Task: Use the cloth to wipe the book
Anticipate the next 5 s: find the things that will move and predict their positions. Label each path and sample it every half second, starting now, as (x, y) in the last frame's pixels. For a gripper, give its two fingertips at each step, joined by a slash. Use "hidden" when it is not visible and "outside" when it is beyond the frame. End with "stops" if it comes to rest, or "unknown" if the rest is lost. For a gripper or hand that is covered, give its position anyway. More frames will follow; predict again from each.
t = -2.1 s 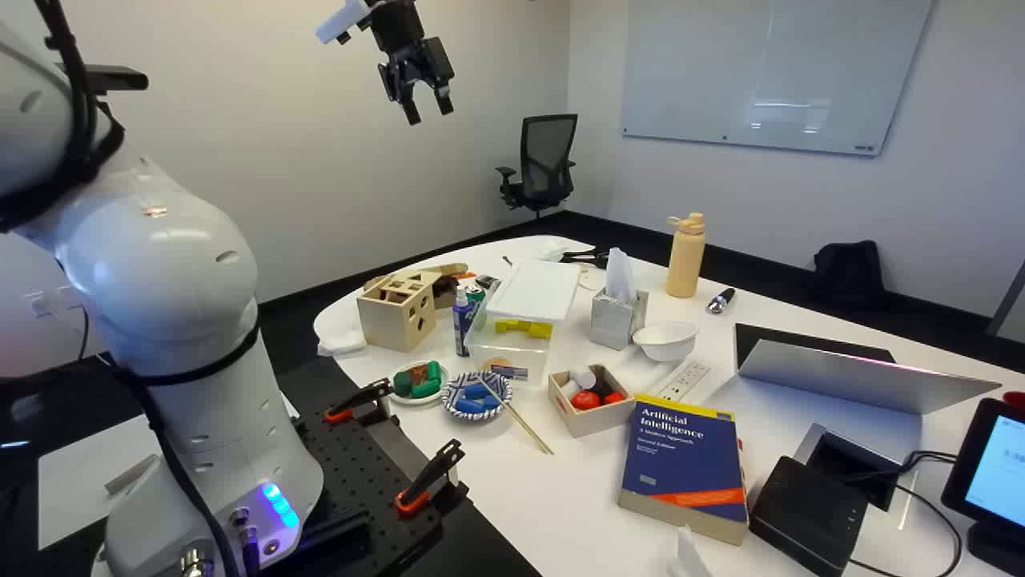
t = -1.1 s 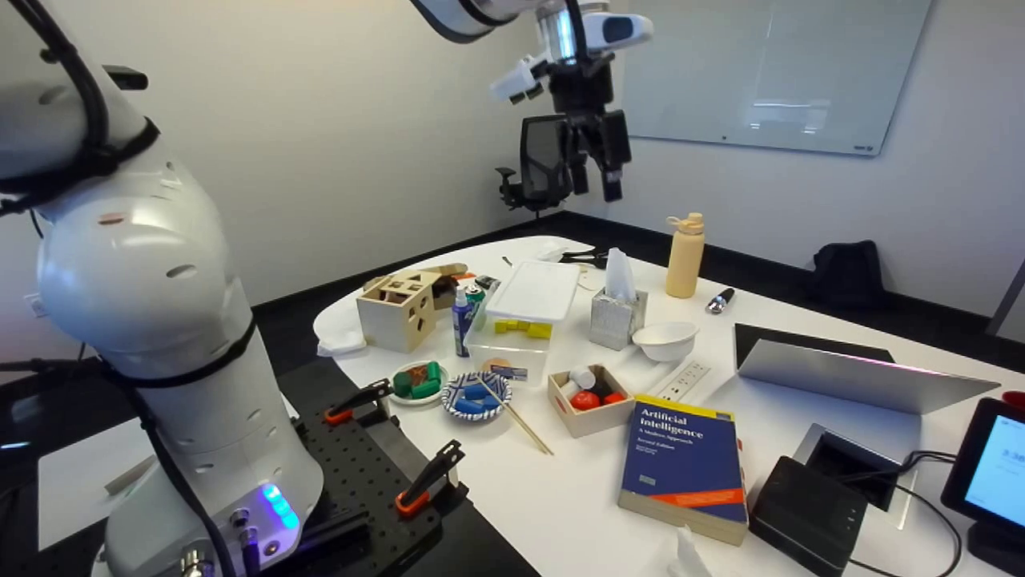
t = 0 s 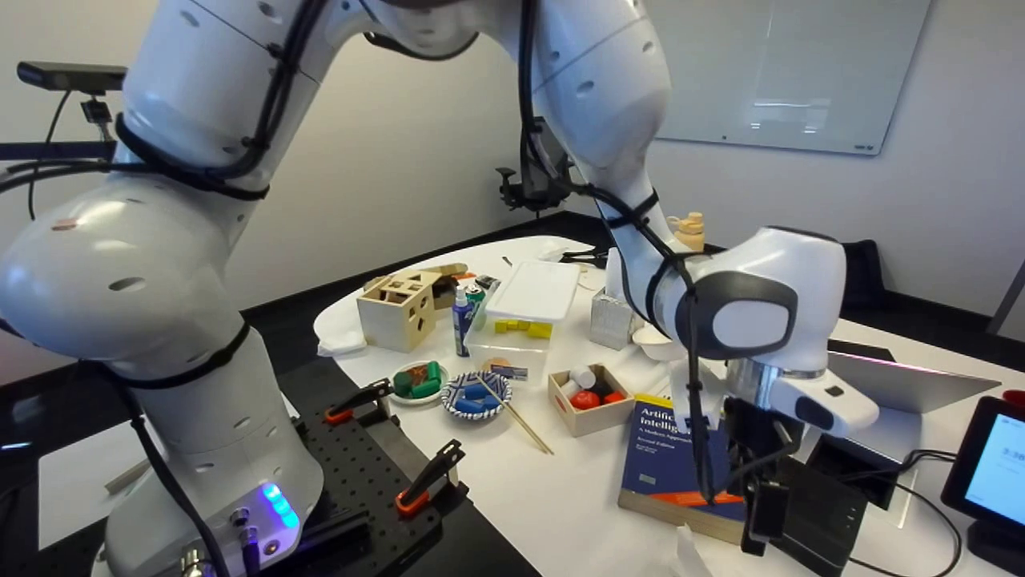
white cloth: (694, 564) (694, 564) (696, 567) (702, 572) hidden (791, 522) (716, 385) (699, 388) (685, 420) (685, 420) (697, 420)
gripper: (754, 546)/(736, 492) outside/(753, 549) outside outside outside (815, 518)/(815, 517) (721, 375)/(721, 374) (702, 374)/(702, 373) (687, 406)/(687, 405) (686, 409)/(686, 409) (700, 410)/(700, 410)

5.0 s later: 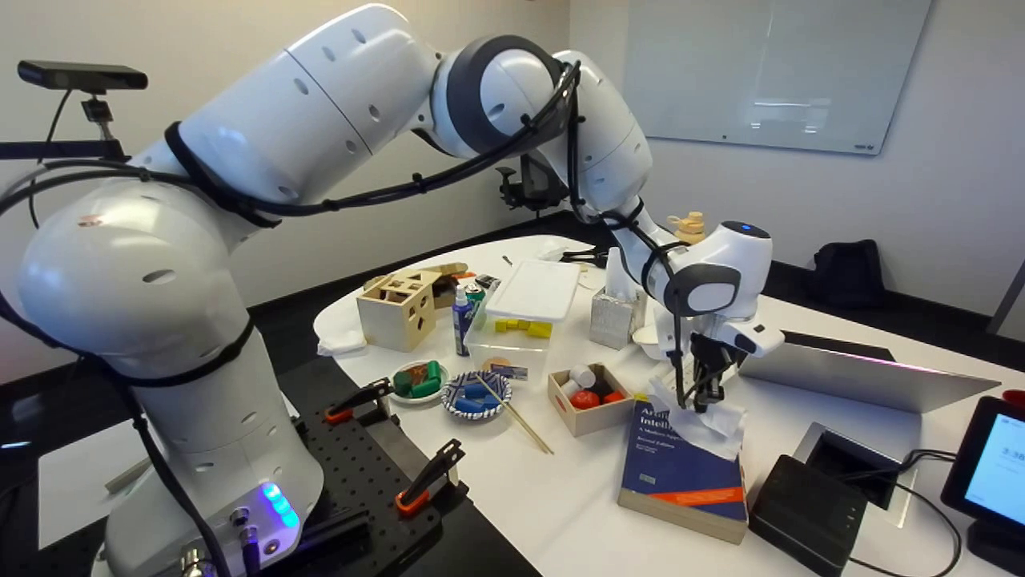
white cloth: (697, 420) (712, 439) (688, 435) (683, 431) (705, 446) (689, 453) (650, 447) (681, 466) (711, 484) (680, 480) (652, 468)
gripper: (700, 410)/(700, 410) (717, 437)/(717, 437) (678, 432)/(678, 432) (678, 427)/(678, 426) (709, 447)/(709, 446) (688, 453)/(688, 452) (651, 444)/(651, 444) (679, 445)/(679, 445) (716, 481)/(716, 480) (687, 477)/(687, 476) (644, 463)/(643, 463)

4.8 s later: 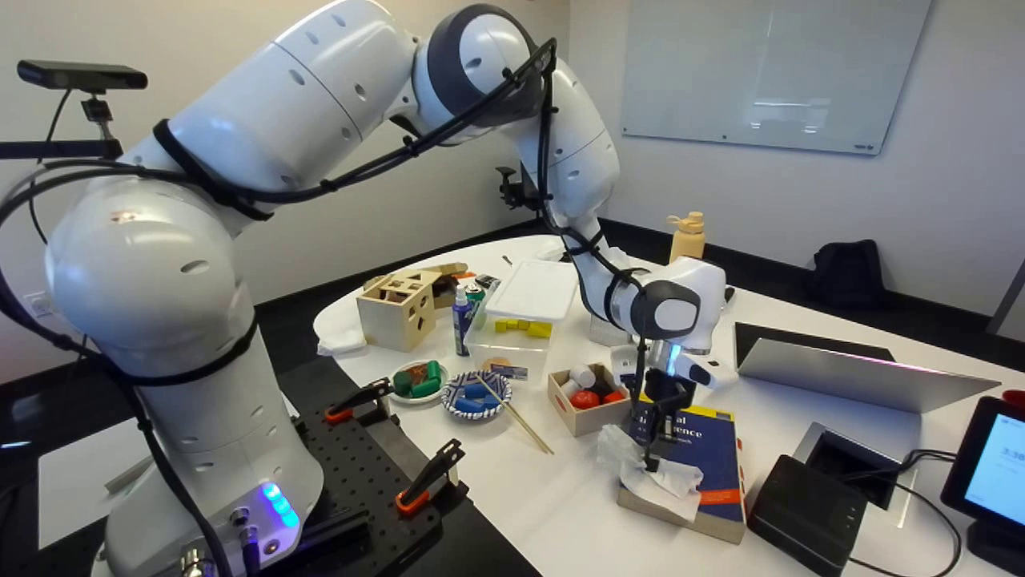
white cloth: (650, 473) (655, 461) (661, 451) (667, 445) (673, 439) (681, 429) (690, 418) (719, 445) (711, 486) (726, 513) (742, 540)
gripper: (652, 469)/(652, 469) (645, 454)/(645, 453) (676, 453)/(676, 452) (701, 461)/(701, 461) (684, 443)/(684, 442) (666, 415)/(666, 415) (690, 413)/(690, 413) (723, 443)/(723, 442) (715, 483)/(715, 482) (735, 496)/(735, 495) (783, 554)/(783, 553)

